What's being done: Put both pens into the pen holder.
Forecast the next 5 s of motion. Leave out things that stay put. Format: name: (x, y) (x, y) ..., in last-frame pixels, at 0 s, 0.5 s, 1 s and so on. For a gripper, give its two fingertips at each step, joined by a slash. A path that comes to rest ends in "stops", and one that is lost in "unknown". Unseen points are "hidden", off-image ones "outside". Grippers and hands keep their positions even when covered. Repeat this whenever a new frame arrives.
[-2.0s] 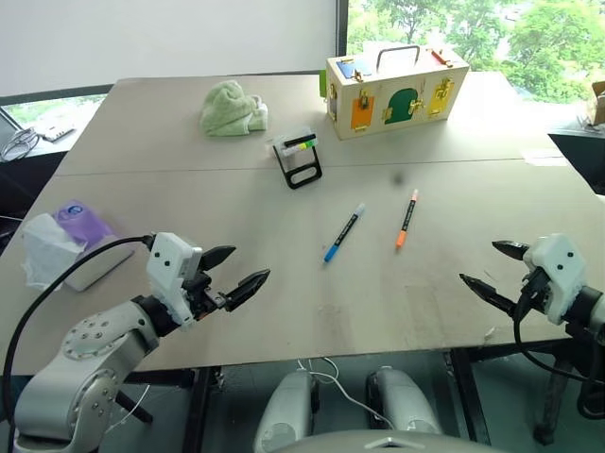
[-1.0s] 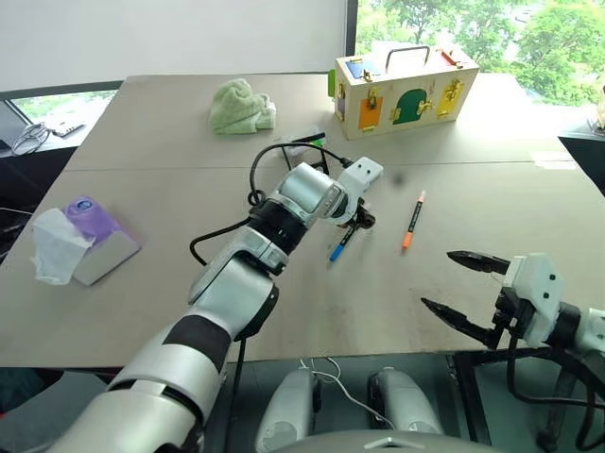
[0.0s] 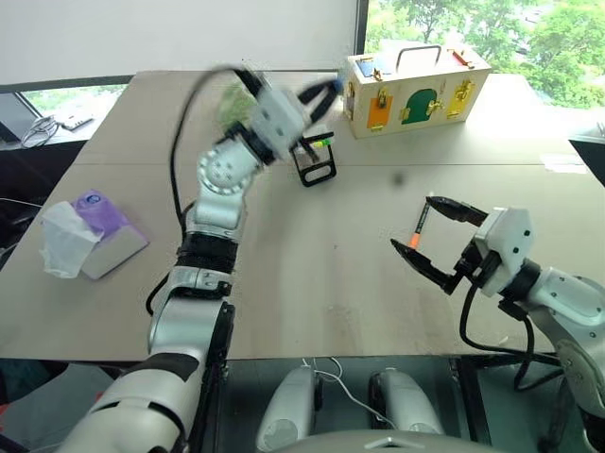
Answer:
blue and black pen: (324, 96) (331, 124) (335, 119) (342, 102) (360, 123) (372, 142) (371, 154) (370, 162) (310, 86) (305, 151) (306, 142)
left gripper: (336, 81)/(340, 86) (346, 113)/(350, 119) (347, 107)/(351, 112) (352, 80)/(357, 86) (355, 90)/(360, 92) (367, 113)/(372, 115) (372, 133)/(377, 135) (372, 141)/(377, 143) (314, 63)/(322, 69) (322, 134)/(323, 143) (320, 121)/(320, 134)
right gripper: (425, 198)/(390, 240) (433, 190)/(396, 230) (438, 192)/(399, 230) (454, 193)/(407, 229) (400, 177)/(361, 203) (368, 178)/(356, 184) (375, 187)/(368, 192) (376, 193)/(369, 198) (417, 200)/(388, 229) (426, 208)/(396, 236) (427, 204)/(397, 232)

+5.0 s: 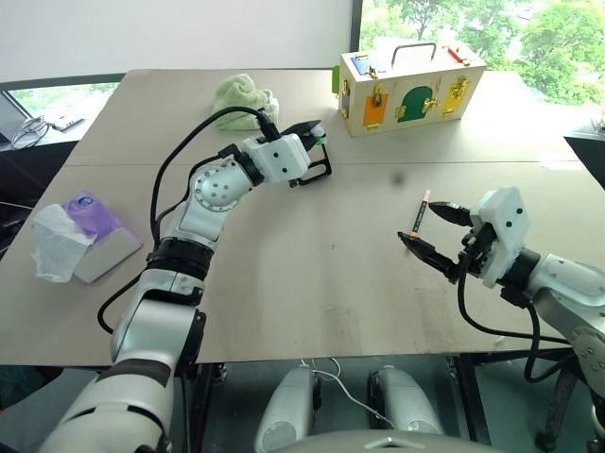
blue and black pen: (306, 142) (299, 151) (297, 149) (296, 149) (294, 149) (295, 149) (293, 149) (292, 149) (293, 149) (296, 149) (303, 148)
orange and black pen: (419, 219) (419, 219) (419, 219) (412, 217) (402, 212) (396, 207) (394, 202) (392, 214) (393, 223) (375, 197) (320, 131)
left gripper: (320, 121)/(320, 134) (303, 111)/(323, 159) (360, 162)/(389, 185) (394, 184)/(416, 200) (402, 205)/(408, 210) (397, 201)/(404, 206) (395, 197)/(402, 201) (395, 207)/(402, 213) (398, 206)/(406, 213) (380, 180)/(387, 187) (336, 114)/(340, 125)
right gripper: (427, 204)/(397, 232) (429, 200)/(397, 228) (458, 217)/(425, 241) (484, 234)/(447, 257) (477, 232)/(440, 251) (439, 191)/(409, 195) (410, 171)/(391, 172) (400, 173)/(388, 176) (394, 181)/(381, 187) (404, 181)/(387, 194) (428, 182)/(399, 210)

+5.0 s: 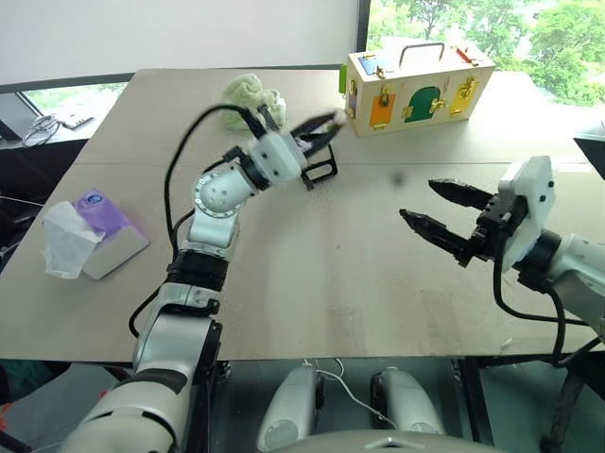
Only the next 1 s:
orange and black pen: (320, 131) (315, 147) (310, 147)
left gripper: (336, 114)/(340, 125) (332, 133)/(334, 143) (319, 120)/(328, 147)
right gripper: (428, 182)/(399, 210) (430, 193)/(401, 223) (433, 191)/(401, 221)

